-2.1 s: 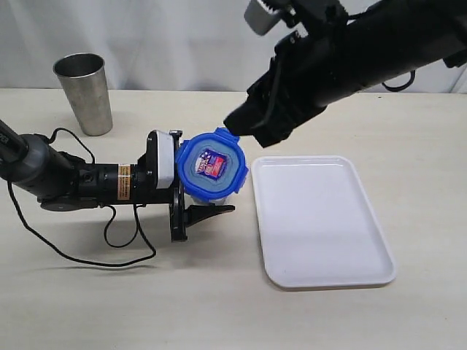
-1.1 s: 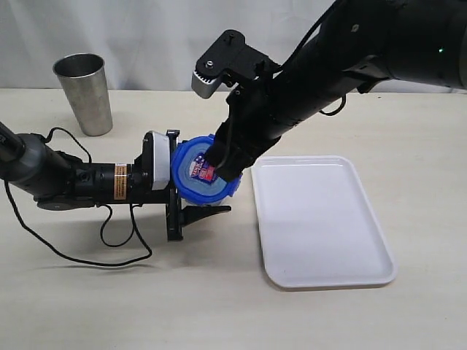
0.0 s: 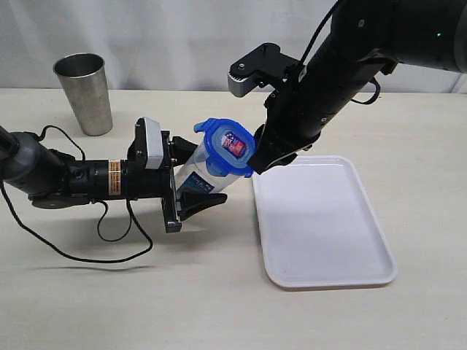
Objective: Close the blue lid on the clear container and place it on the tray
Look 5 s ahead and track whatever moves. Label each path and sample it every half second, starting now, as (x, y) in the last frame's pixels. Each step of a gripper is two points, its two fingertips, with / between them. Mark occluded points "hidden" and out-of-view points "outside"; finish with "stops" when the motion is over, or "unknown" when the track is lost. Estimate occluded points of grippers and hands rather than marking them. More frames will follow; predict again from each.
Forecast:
clear container with blue lid: (215, 160) (215, 154) (215, 147) (214, 142) (217, 144) (217, 146) (216, 148) (216, 145) (221, 147) (219, 143) (219, 142)
robot's left gripper: (220, 156)/(229, 197) (216, 150)/(228, 189) (211, 145)/(224, 183) (204, 141)/(220, 176) (212, 144)/(227, 180) (212, 144)/(227, 180) (209, 142)/(225, 179) (219, 146)/(232, 183) (224, 141)/(237, 178) (223, 137)/(236, 175) (223, 136)/(236, 174)
robot's right gripper: (255, 168)/(270, 151) (205, 86)/(231, 91) (185, 95)/(213, 91) (187, 110)/(214, 104) (198, 108)/(224, 105) (200, 121)/(226, 116) (206, 130)/(226, 123) (163, 94)/(191, 82) outside outside outside

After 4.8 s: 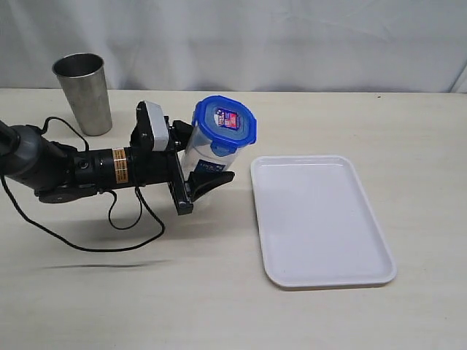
clear container with blue lid: (219, 142) (220, 141) (220, 141) (220, 141) (220, 141) (220, 141) (220, 141) (219, 141) (236, 134) (265, 127) (271, 135)
robot's left gripper: (223, 137)/(236, 174) (222, 134)/(236, 172) (221, 135)/(235, 173) (221, 135)/(235, 173) (221, 135)/(235, 173) (221, 135)/(235, 173) (221, 135)/(235, 173) (221, 135)/(235, 172) (224, 135)/(238, 173) (286, 116)/(290, 162) (302, 122)/(275, 156)
robot's right gripper: outside outside (424, 274)/(427, 270) (412, 291)/(415, 287) (416, 285)/(420, 281) (457, 249)/(461, 246) outside outside outside stops

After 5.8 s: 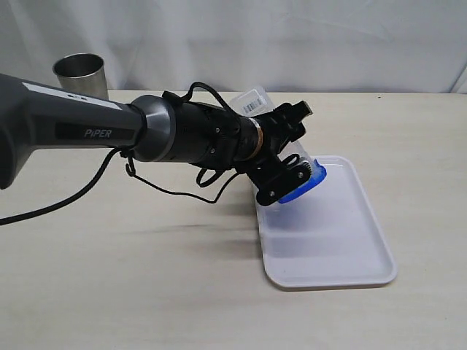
clear container with blue lid: (281, 147) (304, 140) (345, 104) (339, 137) (357, 157) (354, 163) (346, 170) stops
robot's left gripper: (300, 129)/(264, 154) (313, 127)/(290, 166) (338, 87)/(359, 129) (343, 138)/(362, 171) (360, 158)/(379, 191) (356, 158)/(376, 192) (348, 159)/(367, 200) (326, 163)/(335, 206) (298, 141)/(307, 171) (281, 125)/(281, 125) (216, 76)/(216, 76)

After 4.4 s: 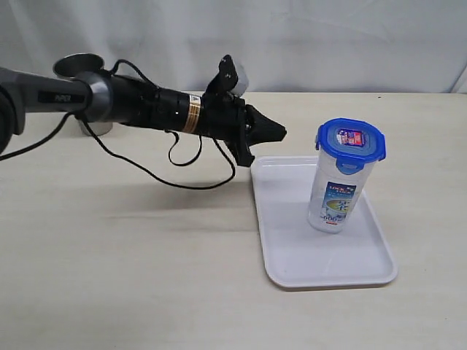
robot's left gripper: (288, 136)/(288, 136) (242, 84)/(242, 84) (149, 50)/(149, 50) outside outside outside outside outside outside outside outside

